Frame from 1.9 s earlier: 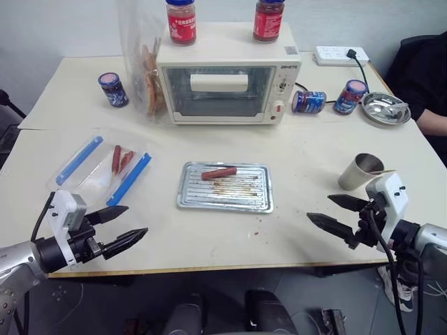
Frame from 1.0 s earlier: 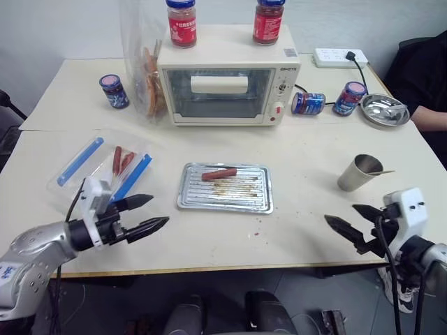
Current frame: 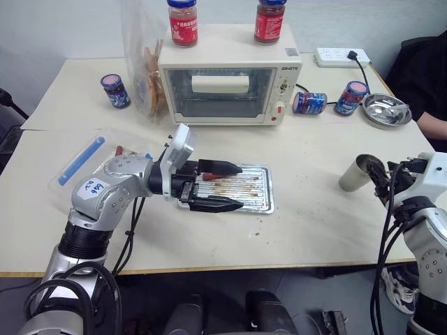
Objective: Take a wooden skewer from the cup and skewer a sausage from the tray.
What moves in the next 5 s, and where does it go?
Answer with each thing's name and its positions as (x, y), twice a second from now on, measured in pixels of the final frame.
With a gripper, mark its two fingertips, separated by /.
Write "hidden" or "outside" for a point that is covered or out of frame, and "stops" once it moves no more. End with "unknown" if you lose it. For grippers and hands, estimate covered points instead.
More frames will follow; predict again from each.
wooden skewer: (372, 174) (371, 173) (377, 172) (352, 131) (257, 151) (238, 149) (239, 151) (239, 150) (239, 149) (207, 149) (157, 159)
steel cup: (360, 172) (360, 170) (370, 168) (370, 168) hidden (370, 168) (368, 167) (366, 166) (366, 166) hidden (369, 167)
left gripper: (242, 170)/(244, 204) (246, 167)/(247, 202) (247, 163)/(249, 197) (234, 163)/(239, 194) (224, 147)/(235, 177) (235, 149)/(244, 166) (242, 146)/(247, 158) (246, 144)/(251, 154) (248, 145)/(250, 150) (206, 148)/(209, 152) (156, 158)/(159, 162)
right gripper: (388, 162)/(367, 161) (381, 160)/(374, 169) (378, 163)/(373, 172) (366, 110)/(364, 116) (278, 124)/(281, 129) (260, 123)/(263, 128) (260, 126)/(262, 131) (259, 126)/(261, 131) (259, 124)/(261, 129) (256, 127)/(256, 131) (225, 160)/(225, 167)

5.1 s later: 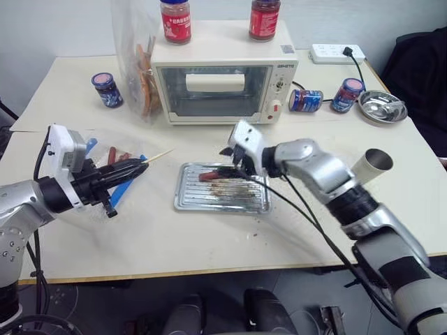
wooden skewer: (147, 161) (156, 160) (159, 158) (168, 161) (178, 166) (192, 180) (200, 187) (210, 189) (210, 185) stops
red sausage: (216, 174) (210, 174) (210, 175) (223, 175) (239, 175) (260, 183) (266, 187) (266, 190) (267, 191) (266, 188) (265, 185)
steel cup: (369, 167) (362, 163) (360, 163) hidden hidden hidden (366, 166) stops
left gripper: (147, 161)/(149, 165) (156, 159)/(158, 164) (159, 158)/(161, 162) (165, 161)/(167, 165) (172, 165)/(174, 170) (189, 179)/(189, 183) (197, 185)/(197, 189) (206, 187)/(206, 192) (205, 182)/(205, 188) stops
right gripper: (218, 168)/(217, 175) (214, 165)/(211, 181) (215, 170)/(212, 180) (230, 170)/(227, 180) (248, 171)/(245, 181) (271, 178)/(268, 189) (277, 183)/(274, 194) (279, 186)/(275, 198) (279, 186)/(275, 199) (279, 184)/(275, 196) (278, 181)/(274, 193)

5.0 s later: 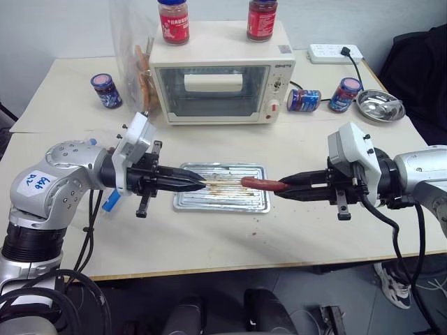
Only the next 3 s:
wooden skewer: (212, 182) (212, 183) (214, 184) (217, 184) (221, 186) (202, 187) (114, 167)
red sausage: (265, 185) (263, 188) (260, 190) (257, 187) (251, 188) (233, 184) (136, 148)
left gripper: (206, 180)/(206, 186) (207, 181)/(207, 186) (209, 181)/(209, 187) (212, 181)/(212, 188) (217, 183)/(217, 188) (197, 185)/(198, 191) (113, 167)/(116, 170)
right gripper: (278, 181)/(274, 193) (276, 183)/(272, 196) (273, 185)/(269, 198) (271, 182)/(267, 195) (265, 184)/(261, 197) (267, 170)/(265, 198) (257, 147)/(252, 180)

